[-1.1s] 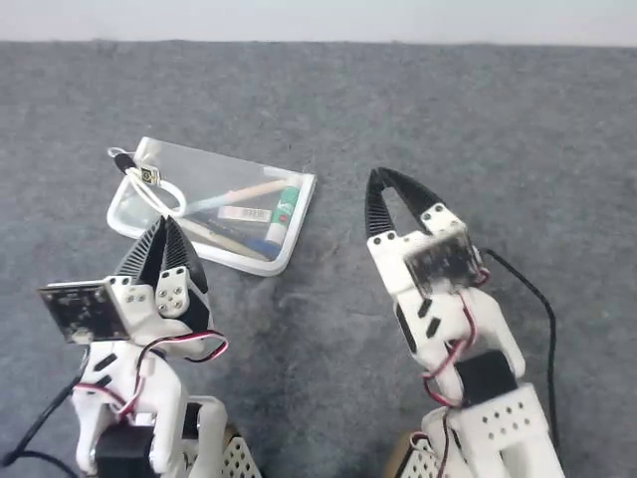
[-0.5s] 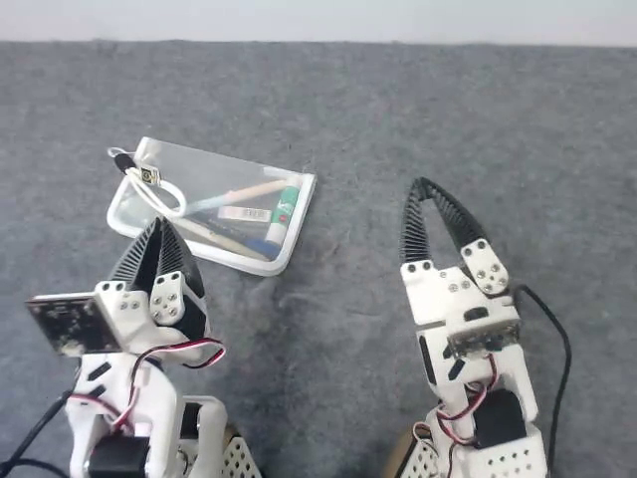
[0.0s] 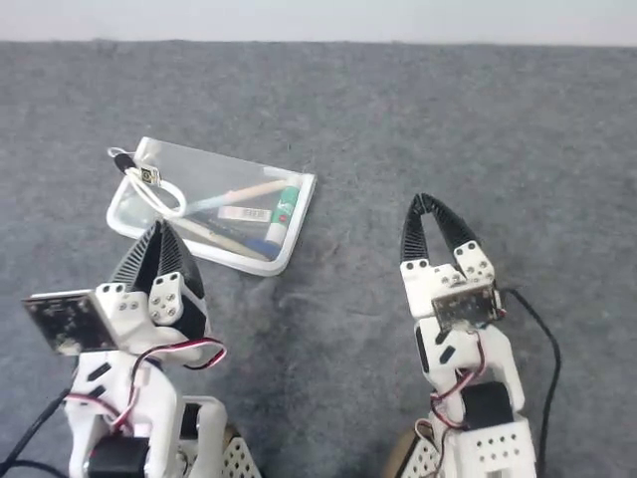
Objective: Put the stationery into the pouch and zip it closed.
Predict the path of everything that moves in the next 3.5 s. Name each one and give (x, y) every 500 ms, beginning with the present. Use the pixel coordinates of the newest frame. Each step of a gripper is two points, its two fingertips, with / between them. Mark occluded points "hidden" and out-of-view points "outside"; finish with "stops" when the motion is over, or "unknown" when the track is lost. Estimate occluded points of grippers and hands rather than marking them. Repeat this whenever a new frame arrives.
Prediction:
left gripper: (157, 220)/(164, 220) (167, 206)/(174, 206) (178, 205)/(184, 205) (188, 237)/(194, 237) (196, 287)/(202, 287) (199, 314)/(205, 314) stops
right gripper: (417, 194)/(423, 194) (412, 235)/(418, 235) (409, 276)/(415, 275) (411, 303)/(417, 301) (412, 309)/(418, 307) (416, 338)/(422, 336) (417, 345)/(423, 343) (417, 345)/(423, 343)

